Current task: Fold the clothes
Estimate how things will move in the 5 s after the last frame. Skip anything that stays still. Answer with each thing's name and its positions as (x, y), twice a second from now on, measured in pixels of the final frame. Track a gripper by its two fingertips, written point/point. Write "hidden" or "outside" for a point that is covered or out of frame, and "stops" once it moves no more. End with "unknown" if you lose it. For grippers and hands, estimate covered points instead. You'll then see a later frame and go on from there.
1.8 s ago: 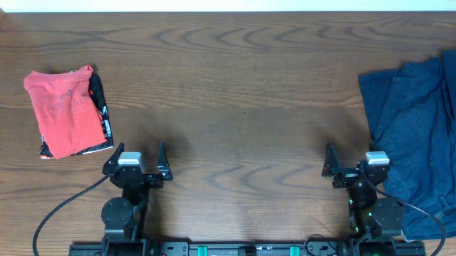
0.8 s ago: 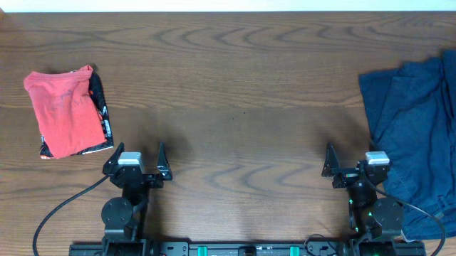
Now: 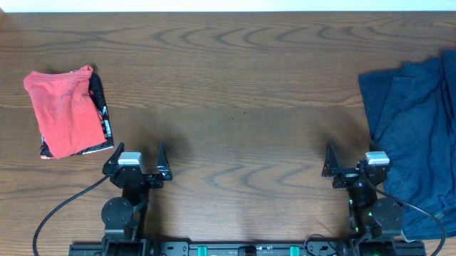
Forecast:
navy blue shorts: (422, 139) (422, 139) (422, 139) (422, 137) (422, 136) (422, 135) (395, 129) (365, 123) (318, 117) stops
robot's left gripper: (123, 146)/(161, 145) (123, 147)/(161, 146) (122, 150)/(161, 148) (128, 146)/(165, 144) (129, 147)/(166, 144) (129, 147)/(166, 144) (129, 147)/(166, 144) (129, 141)/(165, 138) (142, 139)/(177, 136) (199, 155)/(227, 147) (253, 172)/(254, 172)
robot's right gripper: (329, 143)/(368, 141) (331, 142)/(371, 141) (342, 133)/(383, 137) (355, 133)/(393, 140) (377, 149)/(394, 155) (391, 144)/(391, 144) (371, 104)/(371, 104) (270, 95)/(270, 95) (264, 115)/(297, 110) (339, 115)/(376, 125) (347, 117)/(384, 130)

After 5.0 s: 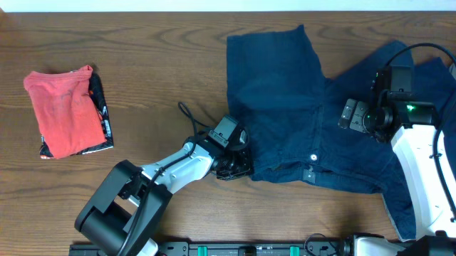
navy blue shorts: (317, 117) (255, 108) (214, 105) (212, 105) (211, 104) (209, 104) (209, 103) (209, 105) (206, 113) (209, 113) (220, 111)
robot's left gripper: (253, 172)/(254, 172) (158, 94)/(162, 93) (144, 155)/(174, 138) (175, 199)/(201, 177) (178, 189)/(195, 170) (173, 184)/(180, 176) (174, 199)/(190, 182) (185, 181)/(186, 181) (180, 197)/(181, 196) stops
robot's right gripper: (347, 117)/(384, 130) (347, 119)/(385, 132) (347, 120)/(384, 133) (347, 121)/(384, 134) (343, 126)/(379, 137) (320, 131)/(351, 145) (314, 134)/(342, 150) (313, 134)/(342, 150) (306, 142)/(331, 159) (307, 145)/(318, 154) (321, 155)/(321, 155)

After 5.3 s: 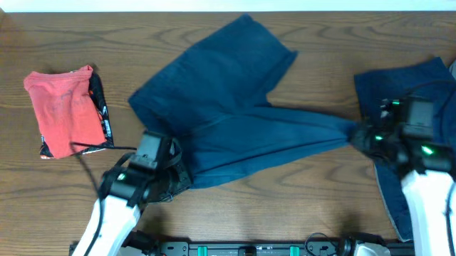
navy blue shorts: (227, 110) (274, 130) (281, 122) (250, 129) (250, 128) (249, 126) (253, 128) (261, 131) (263, 131) (264, 134) (246, 142)
robot's left gripper: (189, 178)/(190, 178) (197, 180)/(198, 180) (186, 133)/(187, 133) (173, 137)/(182, 131) (171, 126)/(178, 121) (144, 126)/(157, 114) (153, 172)/(177, 150) (170, 160)/(194, 141) (170, 149)/(192, 132) (192, 154)/(192, 154) (184, 136)/(185, 136)
robot's right gripper: (357, 135)/(357, 135) (401, 124)/(401, 124) (367, 66)/(367, 66) (315, 77)/(316, 77) (295, 51)/(307, 52) (298, 84)/(314, 88) (307, 114)/(325, 118) (319, 132)/(340, 138) (321, 116)/(344, 121) (287, 109)/(305, 109) (234, 146)/(249, 141)

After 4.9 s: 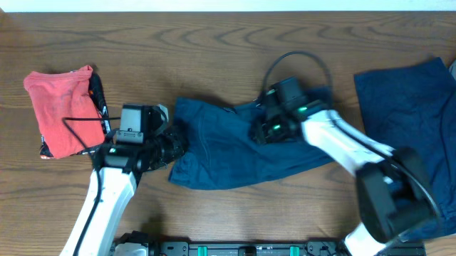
navy blue shorts: (249, 142) (233, 141) (231, 136) (229, 129) (246, 127) (252, 129) (253, 130) (256, 133) (259, 135) (258, 131) (247, 113)
robot's left gripper: (185, 141)/(186, 140) (181, 125)/(182, 124) (179, 124)/(179, 123) (182, 112)/(182, 111) (238, 110)/(239, 110) (264, 112)/(264, 112) (260, 113)/(270, 110) (220, 89)/(232, 86) (221, 105)/(232, 102) (216, 139)/(224, 137) (205, 116)/(222, 114)
robot's right gripper: (246, 139)/(261, 135) (207, 149)/(222, 142) (289, 125)/(311, 124) (286, 145)/(306, 144) (270, 151)/(289, 148) (270, 152)/(289, 150) (293, 130)/(318, 131) (277, 121)/(300, 117) (254, 164)/(277, 159) (274, 147)/(299, 145) (281, 115)/(309, 111)

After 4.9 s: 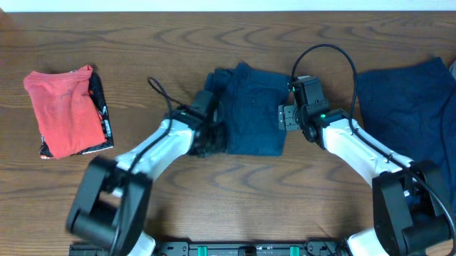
navy blue shorts: (247, 113) (247, 113) (248, 116) (250, 119) (151, 85) (163, 92) (174, 99) (186, 107) (198, 123) (200, 129) (197, 129)
robot's left gripper: (212, 143)/(224, 141) (195, 89)/(219, 85) (216, 98)/(236, 95) (231, 108)/(232, 108) (128, 71)/(129, 71) (64, 77)/(64, 76) (127, 73)/(128, 73) (178, 96)/(179, 95) (166, 129)/(174, 125) (147, 151)/(172, 132) (151, 144)/(167, 130)
robot's right gripper: (282, 113)/(309, 110) (280, 126)/(310, 122) (280, 128)/(310, 124) (281, 130)/(311, 125) (283, 130)/(314, 126) (284, 130)/(314, 126) (285, 131)/(315, 127) (286, 133)/(317, 129) stops

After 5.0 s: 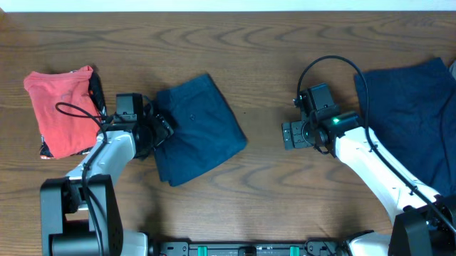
navy blue shorts: (197, 129) (181, 131) (96, 92) (83, 103) (81, 105) (76, 106) (75, 107) (74, 107) (73, 107) stops
robot's left gripper: (151, 144)/(167, 130) (145, 125)/(145, 124) (72, 83)/(73, 83) (17, 112)/(48, 88) (36, 91)/(50, 79) (31, 127)/(47, 109) (32, 142)/(52, 116) (3, 118)/(28, 89) (134, 111)/(168, 103) (144, 151)/(181, 148) (125, 156)/(167, 162)
robot's right gripper: (287, 135)/(318, 131) (287, 136)/(319, 131) (288, 136)/(319, 131) (288, 137)/(320, 133) (289, 137)/(321, 133) (290, 142)/(323, 138) (291, 142)/(323, 138) (282, 133)/(315, 129) (298, 120)/(328, 127) (318, 137)/(351, 147) (343, 154)/(382, 163)

